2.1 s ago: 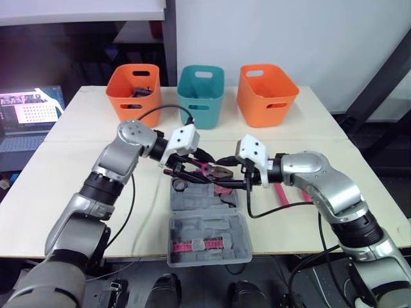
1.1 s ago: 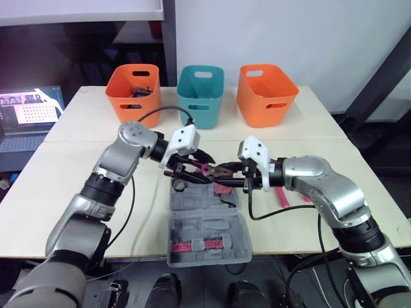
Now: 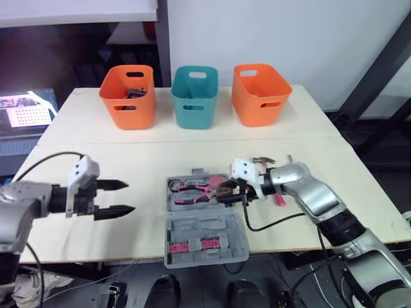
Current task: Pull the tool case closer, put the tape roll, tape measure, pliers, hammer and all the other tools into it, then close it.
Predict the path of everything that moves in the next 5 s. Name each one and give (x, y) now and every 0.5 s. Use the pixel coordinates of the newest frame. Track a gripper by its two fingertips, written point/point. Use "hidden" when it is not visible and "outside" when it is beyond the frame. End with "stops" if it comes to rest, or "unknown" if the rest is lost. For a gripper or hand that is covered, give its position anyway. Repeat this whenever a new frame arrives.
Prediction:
pink and black pliers: (203, 194) (198, 196) (192, 198) (189, 198) (190, 199) stops
left gripper: (128, 185)/(136, 209) (124, 190)/(133, 215) (120, 195)/(130, 221) (123, 198)/(132, 222) (127, 192)/(137, 216) (131, 187)/(141, 210) (132, 187)/(142, 210) (132, 188)/(143, 212) (132, 190)/(143, 213) (143, 200)/(146, 209) (154, 211)/(154, 213)
right gripper: (219, 186)/(216, 198) (213, 188)/(211, 199) (206, 189)/(205, 199) (200, 188)/(200, 198) (195, 191)/(195, 198) (189, 194)/(191, 198) (188, 195)/(190, 198) (188, 195)/(190, 198) (188, 194)/(189, 197) (224, 197)/(224, 199) (238, 203)/(238, 205)

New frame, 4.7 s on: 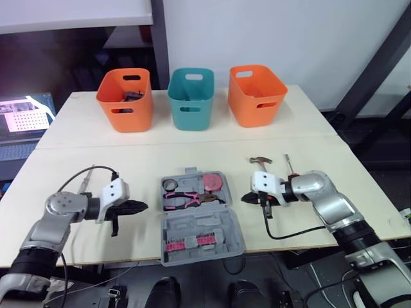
pink and black pliers: (191, 200) (191, 200) (194, 197) (197, 193) (198, 185) stops
grey tool case: (204, 219) (204, 219) (203, 215) (203, 211) (202, 201) stops
black tape roll: (173, 185) (173, 185) (176, 181) (179, 176) (180, 170) stops
pink tape measure: (216, 184) (216, 184) (219, 182) (221, 180) (220, 173) stops
left gripper: (148, 205)/(148, 207) (158, 216)/(158, 218) (165, 209)/(165, 211) (173, 203)/(172, 205) (173, 194)/(173, 196) (173, 192)/(173, 193) (175, 194)/(174, 195) (160, 188)/(162, 193) (138, 187)/(146, 196) (116, 192)/(132, 202) (95, 198)/(118, 208)
right gripper: (241, 198)/(241, 200) (236, 207)/(236, 209) (233, 206)/(233, 207) (231, 205)/(231, 206) (229, 196)/(229, 197) (228, 192)/(229, 193) (229, 193)/(229, 194) (244, 194)/(245, 195) (254, 189)/(253, 196) (255, 181)/(250, 196) (255, 173)/(247, 197)

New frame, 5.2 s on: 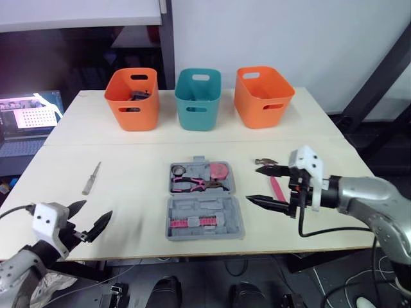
clear tester screwdriver: (91, 179) (91, 179) (91, 179) (91, 179) (92, 178) (102, 176) (130, 192) (137, 208) (137, 207) (134, 202) (139, 184)
left gripper: (87, 200)/(112, 210) (63, 202)/(94, 202) (73, 171)/(101, 169) (81, 174)/(102, 171) (88, 178)/(98, 176) (100, 176)/(104, 175) (132, 190)/(134, 192) (140, 207)/(142, 210) (139, 206)/(140, 209) (136, 201)/(137, 204) (139, 182)/(139, 185)
right gripper: (255, 170)/(245, 197) (232, 168)/(228, 199) (237, 163)/(230, 191) (247, 158)/(236, 186) (252, 154)/(239, 181) (255, 154)/(243, 181) (252, 159)/(240, 187) (249, 163)/(236, 189) (249, 164)/(236, 190) (250, 166)/(236, 191) (251, 173)/(238, 199)

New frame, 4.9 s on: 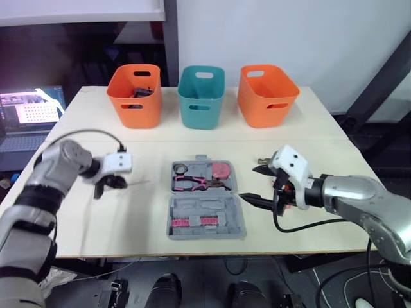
clear tester screwdriver: (125, 185) (175, 179) (186, 196) (187, 198) (191, 199) (194, 199) stops
left gripper: (126, 184)/(127, 187) (175, 179)/(174, 182) (190, 195)/(189, 198) (187, 198)/(186, 201) (191, 199)/(190, 202) (195, 199)/(194, 202) (199, 198)/(197, 202) (196, 196)/(195, 199) (192, 193)/(191, 195) (192, 189)/(192, 191) (198, 188)/(198, 190)
right gripper: (252, 169)/(238, 194) (250, 184)/(237, 212) (253, 186)/(239, 212) (252, 186)/(238, 212) (252, 185)/(237, 211) (252, 185)/(237, 211) (251, 185)/(236, 211) (249, 186)/(235, 213) (245, 188)/(233, 216) (244, 188)/(232, 216) (247, 188)/(234, 215)

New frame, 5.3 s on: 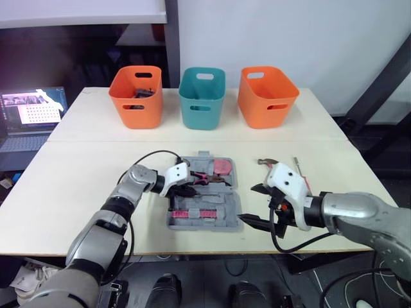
pink-handled hammer: (274, 182) (274, 182) (274, 182) (274, 182) (274, 182) (274, 182) (274, 185) (274, 192) (274, 200) (270, 206) (265, 209)
left gripper: (197, 193)/(196, 194) (168, 186)/(173, 193) (140, 180)/(150, 193) (131, 171)/(143, 190) (169, 160)/(176, 186) (163, 161)/(173, 185) (157, 164)/(169, 187) (153, 170)/(164, 193) (148, 176)/(159, 200) stops
right gripper: (250, 188)/(237, 216) (283, 189)/(264, 211) (315, 190)/(292, 206) (333, 189)/(307, 200) (305, 178)/(282, 189) (286, 169)/(267, 175) (272, 170)/(257, 174) (268, 179)/(257, 183) (265, 187)/(258, 191) (262, 194)/(257, 198) (267, 189)/(258, 195)

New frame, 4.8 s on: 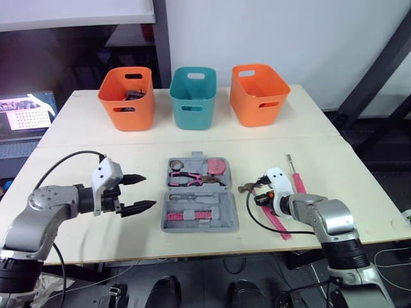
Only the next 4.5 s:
pink-handled hammer: (265, 209) (265, 209) (265, 209) (260, 211) (259, 214) (270, 205) (267, 190) (261, 189) stops
left gripper: (146, 178)/(157, 202) (148, 176)/(158, 200) (144, 185)/(156, 208) (142, 185)/(155, 208) (142, 182)/(155, 204) (146, 175)/(159, 197) (150, 174)/(162, 197) (153, 176)/(164, 199) stops
right gripper: (260, 196)/(254, 200) (277, 178)/(263, 188) (263, 187)/(253, 195) (259, 193)/(252, 197) (264, 196)/(258, 196) (279, 196)/(274, 197) (273, 195)/(269, 199) (267, 193)/(262, 197) (266, 193)/(260, 199) (265, 193)/(258, 200)

